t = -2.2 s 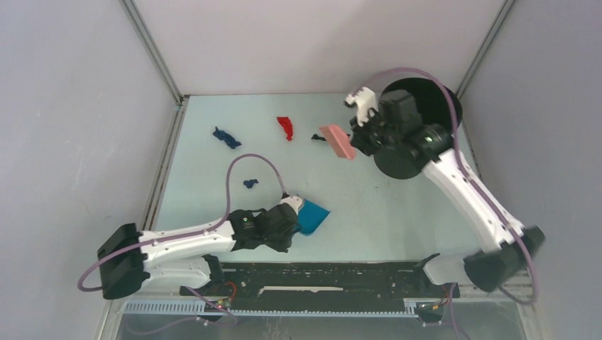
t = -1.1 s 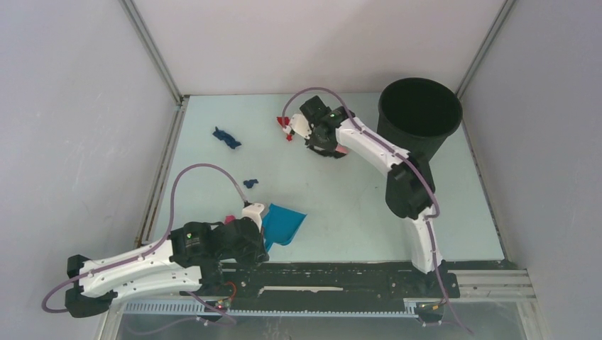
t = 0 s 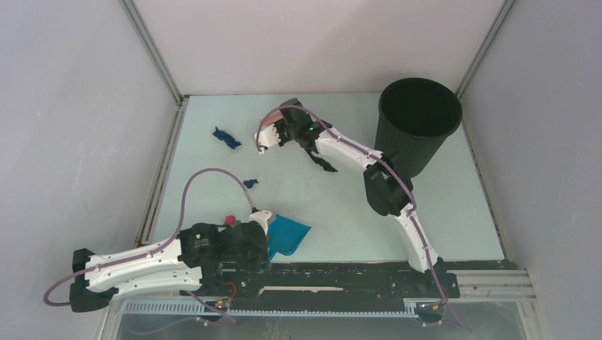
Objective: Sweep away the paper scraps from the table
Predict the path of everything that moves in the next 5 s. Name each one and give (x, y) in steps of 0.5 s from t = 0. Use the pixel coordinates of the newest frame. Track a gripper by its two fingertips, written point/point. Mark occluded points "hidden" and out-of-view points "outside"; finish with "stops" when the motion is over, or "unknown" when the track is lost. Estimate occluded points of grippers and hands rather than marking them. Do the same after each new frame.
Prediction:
blue dustpan: (287, 236) (287, 238) (263, 204) (218, 149) (202, 151) (207, 153) (238, 175) (277, 211) (292, 234) (299, 241) (304, 234)
pink brush: (279, 116) hidden (308, 146) (275, 190) (231, 215) (254, 218) (297, 180) (330, 145) (336, 151) (328, 164) (313, 189)
red paper scrap: hidden hidden (324, 174) (324, 174) (324, 174) (324, 174) (324, 174) (324, 174) (324, 174) (323, 179) (315, 196)
black paper scrap: (321, 161) (329, 168) (349, 183) stops
green paper scrap: (238, 232) (238, 232) hidden (238, 232) (238, 232) (259, 229) (297, 213) (319, 201) (319, 201) (319, 201) (314, 214)
small pink paper scrap: (229, 220) (229, 220) hidden (229, 220) hidden hidden hidden (313, 182) (313, 182) (313, 183) hidden
robot's left gripper: (269, 265)/(269, 265) (269, 267)/(269, 267) (253, 236)/(253, 236) (230, 186)/(230, 186) (218, 187)/(218, 187) (221, 188)/(221, 188) (232, 201)/(232, 201) (260, 243)/(260, 243) (266, 260)/(266, 260) (274, 256)/(274, 256) (279, 251)/(279, 251)
robot's right gripper: (285, 120)/(284, 120) (307, 149)/(307, 149) (330, 142)/(330, 141) (290, 181)/(290, 181) (242, 202)/(243, 202) (259, 212)/(259, 212) (325, 177)/(325, 178) (340, 128)/(341, 128) (345, 150)/(346, 149) (324, 163)/(325, 162) (310, 193)/(311, 192)

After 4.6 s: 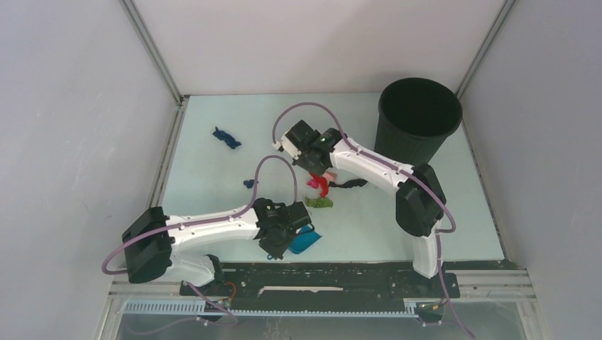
blue dustpan: (300, 239) (305, 233) (305, 228) (306, 228) (299, 240) (306, 243) (317, 237) (321, 231) (325, 229) (319, 238) (315, 246)
pink brush: (323, 173) (310, 193) (307, 197) (315, 180) (342, 163) (347, 171) (336, 192) (335, 189) (349, 175) (351, 180) (345, 191)
red paper scrap: (322, 185) (313, 199) (306, 204) (303, 201) (299, 209) (301, 209) (308, 205) (316, 203) (322, 201) (322, 208) (319, 214)
black paper scrap: (349, 183) (345, 187) (342, 189) (342, 189) (342, 189) (336, 195) (328, 208) (327, 213) (330, 212) (329, 222) (329, 231)
green paper scrap: (319, 202) (313, 217) (307, 226) (311, 222) (309, 226) (315, 229) (322, 232) (324, 233) (327, 231) (322, 241) (318, 248)
small pink paper scrap: (312, 183) hidden hidden (293, 201) hidden hidden hidden hidden hidden hidden hidden
robot's left gripper: (275, 256)/(275, 256) (279, 250)/(279, 250) (284, 244)/(284, 244) (283, 246)/(283, 246) (275, 256)/(275, 256) (274, 263)/(274, 263) (292, 251)/(292, 251) (297, 249)/(297, 249) (297, 248)/(297, 248) (296, 249)/(296, 249) (286, 265)/(286, 265)
robot's right gripper: (319, 170)/(319, 169) (310, 194)/(311, 193) (311, 193)/(311, 193) (325, 171)/(325, 171) (344, 153)/(345, 153) (358, 159)/(359, 158) (333, 190)/(333, 189) (343, 176)/(344, 175) (356, 167)/(357, 167) (373, 172)/(374, 171) (355, 183)/(355, 182)

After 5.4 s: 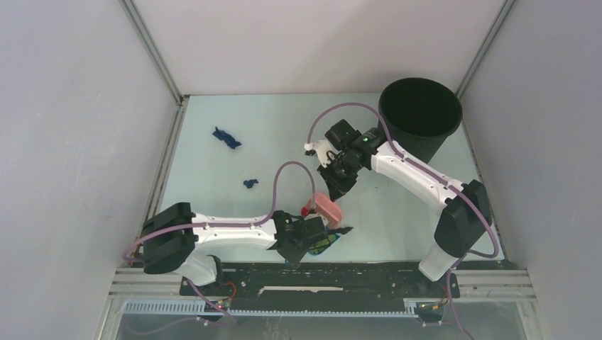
blue dustpan: (320, 241) (321, 220) (328, 207) (336, 158) (357, 112) (377, 86) (384, 58) (388, 67) (390, 76) (378, 57) (352, 83)
pink brush: (326, 209) (349, 181) (379, 181) (388, 198) (383, 200) (381, 199) (380, 200) (378, 201) stops
red paper scrap: (311, 215) (327, 202) (328, 209) stops
black paper scrap: (335, 232) (339, 219) (346, 206) (355, 151) (377, 104) (399, 78) (412, 62) hidden hidden hidden hidden
green paper scrap: (323, 243) (327, 229) (334, 216) (342, 166) (365, 120) (386, 94) (401, 72) hidden hidden hidden hidden
robot's left gripper: (293, 258)/(293, 258) (295, 247)/(295, 247) (300, 234)/(300, 234) (310, 192)/(310, 192) (335, 146)/(335, 146) (355, 121)/(355, 121) (359, 92)/(359, 92) (360, 93)/(360, 93) (358, 91)/(358, 91) (350, 82)/(350, 82) (336, 112)/(336, 112)
robot's right gripper: (334, 198)/(334, 197) (361, 169)/(362, 169) (393, 177)/(394, 177) (403, 196)/(404, 196) (398, 198)/(399, 198) (397, 197)/(397, 197) (395, 198)/(396, 198) stops

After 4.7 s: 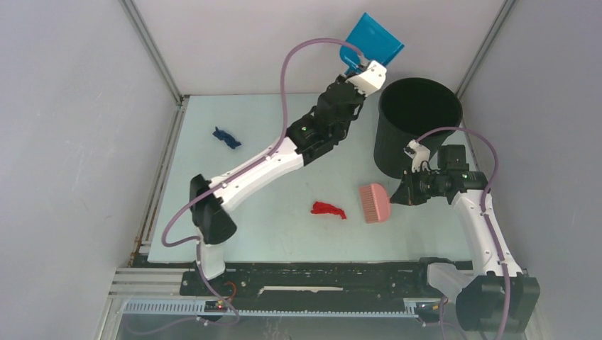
blue dustpan: (371, 44) (334, 119) (322, 173) (309, 225) (304, 238) (300, 227) (255, 191) (202, 183) (194, 179) (190, 177) (184, 174)
pink brush: (375, 203) (375, 202) (376, 202) (376, 201) (376, 201) (373, 199) (328, 162) (263, 139) (236, 136) (230, 148) hidden
long dark blue paper scrap: (227, 138) (227, 138) (227, 138) (227, 138) (227, 138) (227, 138) (227, 138) (227, 138) (227, 138) (227, 141) (263, 175)
robot's left gripper: (345, 82)/(345, 82) (314, 154)/(314, 154) (278, 245)/(278, 245) (279, 262)/(283, 264) (275, 258)/(284, 264) (278, 256)/(281, 258) (245, 225)/(248, 225) (211, 217)/(213, 215) (206, 209)/(209, 208) (203, 210)/(205, 209) (195, 208)/(197, 207)
robot's right gripper: (391, 199)/(392, 199) (391, 199)/(392, 199) (392, 198)/(393, 198) (392, 198)/(393, 198) (392, 198)/(393, 198) (392, 198)/(392, 198) (339, 154)/(340, 153) (276, 139)/(276, 138) (231, 119)/(231, 118) (242, 153)/(241, 152) (271, 177)/(271, 176)

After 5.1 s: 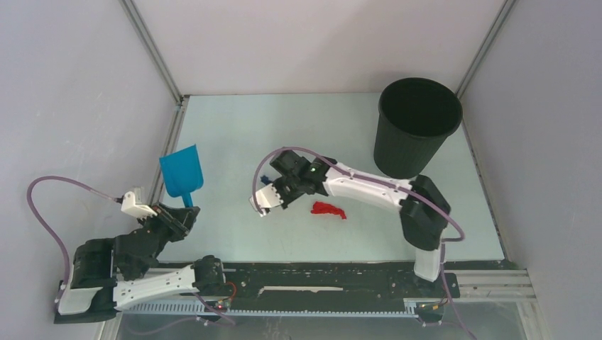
blue dustpan: (182, 173) (194, 171) (198, 170) (201, 171) (207, 172) (228, 178) (262, 196) (290, 214) (299, 214) (301, 207) (297, 207)
pink brush: hidden (269, 173) (265, 208) (293, 175) (324, 201) (337, 196) (342, 162) (346, 136) (330, 149) (313, 172) (306, 192)
red paper scrap: (328, 209) (328, 209) (328, 209) (328, 209) (328, 209) (327, 198) (325, 178) (325, 178) (324, 182) (320, 193) (311, 207)
long dark blue paper scrap: (274, 185) (289, 197) (292, 195) (313, 185) (316, 183) (314, 178) (312, 168) (313, 167) (311, 172) (302, 187) hidden
small dark blue paper scrap: hidden (269, 208) hidden (295, 184) (296, 184) (295, 183) (293, 180) (293, 180) (293, 180) hidden hidden
robot's left gripper: (195, 207)/(198, 207) (204, 206)/(207, 205) (208, 205)/(211, 204) (210, 205)/(213, 204) (214, 207)/(217, 206) (226, 211)/(229, 211) (245, 229)/(249, 230) (271, 235)/(274, 236) (280, 232)/(283, 233) (280, 226)/(283, 227) (278, 223)/(281, 225)
robot's right gripper: (284, 189)/(284, 188) (286, 166)/(286, 166) (280, 193)/(280, 193) (312, 165)/(313, 165) (330, 196)/(330, 195) (340, 180)/(340, 180) (351, 155)/(351, 154) (350, 127)/(350, 126) (330, 141)/(331, 141) (315, 163)/(315, 163) (310, 179)/(310, 178)

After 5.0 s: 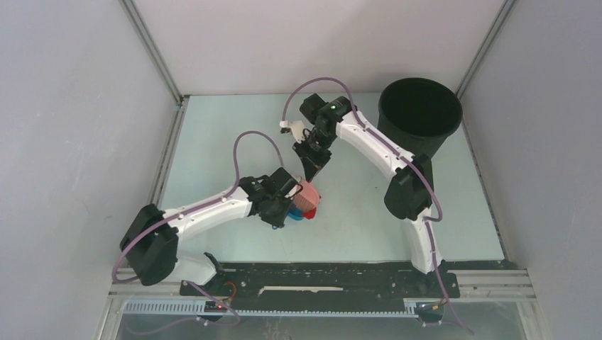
blue dustpan: (297, 207) (300, 211) (308, 232) (317, 220) (316, 208) (303, 203) (290, 208) (279, 215) (273, 221) (296, 226) (301, 226)
pink brush: (305, 193) (322, 161) (349, 188) (335, 197) (342, 187) (340, 162) (327, 159) (318, 169) (311, 171) (317, 139) (325, 156)
red paper scrap: (310, 208) (330, 202) (330, 202) (324, 209) (317, 203) (304, 198) (290, 203) (280, 211) (274, 218) (297, 222) (302, 222)
long dark blue paper scrap: hidden (291, 207) hidden hidden (309, 210) (297, 208) (284, 212) (274, 219) (267, 226) (290, 231) (295, 231)
small dark blue paper scrap: hidden hidden (275, 188) (275, 188) (275, 188) (275, 188) hidden hidden hidden (306, 186) (306, 186)
black waste bin: (417, 125) (417, 125) (417, 125) (417, 125) (417, 125) (417, 125) (422, 126) (429, 127) (433, 129) (416, 134) (420, 135)
robot's left gripper: (278, 223)/(281, 225) (277, 234)/(280, 235) (283, 249)/(286, 250) (295, 239)/(298, 241) (298, 233)/(300, 235) (290, 230)/(293, 231) (263, 248)/(266, 248) (252, 251)/(255, 252) (254, 251)/(257, 252) (275, 253)/(278, 254) (280, 252)/(283, 253)
robot's right gripper: (310, 179)/(310, 178) (335, 149)/(335, 149) (354, 177)/(355, 176) (333, 191)/(334, 190) (348, 177)/(349, 177) (359, 151)/(360, 150) (294, 153)/(295, 153) (295, 186)/(295, 186) (331, 160)/(331, 160) (327, 134)/(328, 134) (327, 152)/(328, 151)

